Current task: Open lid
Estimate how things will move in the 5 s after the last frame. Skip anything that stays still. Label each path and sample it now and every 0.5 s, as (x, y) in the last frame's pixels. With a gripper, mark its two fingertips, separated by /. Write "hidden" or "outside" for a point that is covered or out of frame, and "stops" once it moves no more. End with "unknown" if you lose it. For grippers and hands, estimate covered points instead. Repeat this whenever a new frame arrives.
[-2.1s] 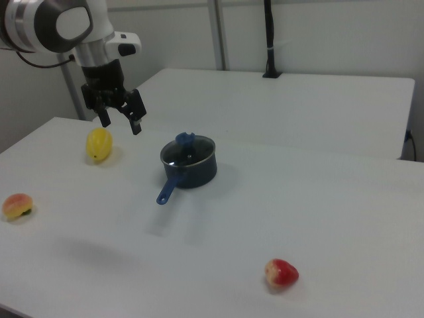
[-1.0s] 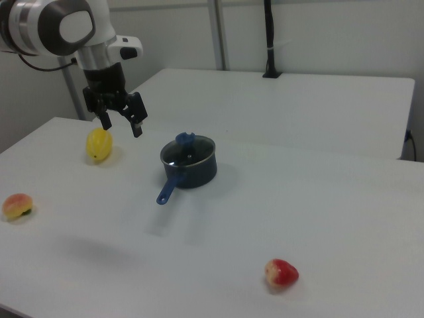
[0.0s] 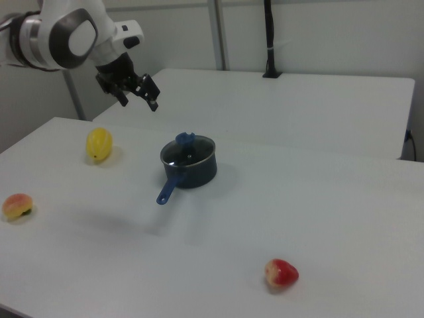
glass lid with blue knob: (188, 150) (188, 150) (188, 150) (188, 150) (188, 150) (187, 150) (186, 150) (188, 139) (190, 125) (197, 138) (207, 173)
gripper: (156, 109)/(128, 104) (179, 117)/(154, 114) (192, 129)/(170, 125) (193, 134)/(173, 131) (195, 138)/(175, 136) (197, 140)/(178, 139) (195, 142)/(183, 141) (195, 133)/(183, 132) (198, 113)/(185, 113) (207, 120)/(194, 119) (221, 162)/(207, 162)

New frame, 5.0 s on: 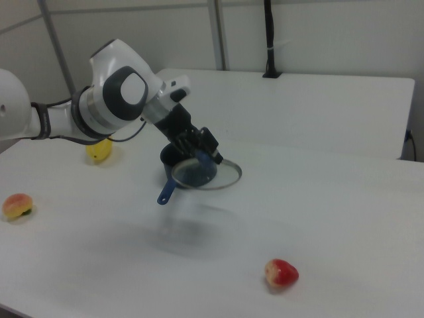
glass lid with blue knob: (207, 172) (196, 201) (186, 229) (176, 256) (176, 257) (173, 258) (170, 258) (166, 258) stops
gripper: (221, 162)/(207, 162) (210, 214)/(195, 215) (196, 243)/(180, 244) (189, 247)/(173, 246) (187, 247)/(173, 245) (184, 248)/(164, 245) (175, 253)/(152, 252) (162, 236)/(140, 234) (126, 177)/(105, 171) (126, 131)/(104, 122) (142, 124)/(113, 118)

